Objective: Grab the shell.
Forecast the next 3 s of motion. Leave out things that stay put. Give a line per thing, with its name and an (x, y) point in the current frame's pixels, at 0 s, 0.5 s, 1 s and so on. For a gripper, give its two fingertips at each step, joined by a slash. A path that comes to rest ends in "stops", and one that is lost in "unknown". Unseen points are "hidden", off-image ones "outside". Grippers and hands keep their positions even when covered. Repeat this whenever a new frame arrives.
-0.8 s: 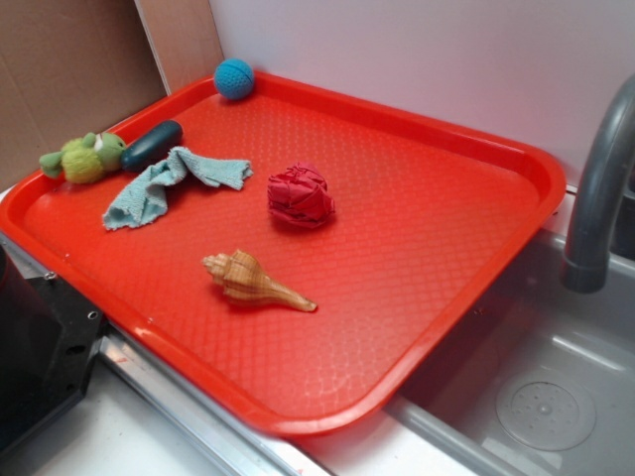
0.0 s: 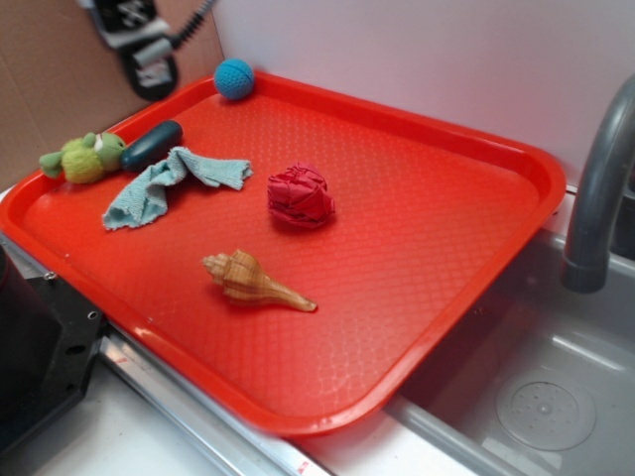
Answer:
tan spiral seashell: (252, 282) (252, 282) (252, 282) (262, 283) (212, 282) (174, 109) (151, 6)
robot's right gripper: (154, 69)/(176, 104) (290, 139)/(271, 191) (262, 221)/(222, 278) (288, 287)/(242, 342) (237, 290)/(201, 334) (233, 87)/(230, 111) outside

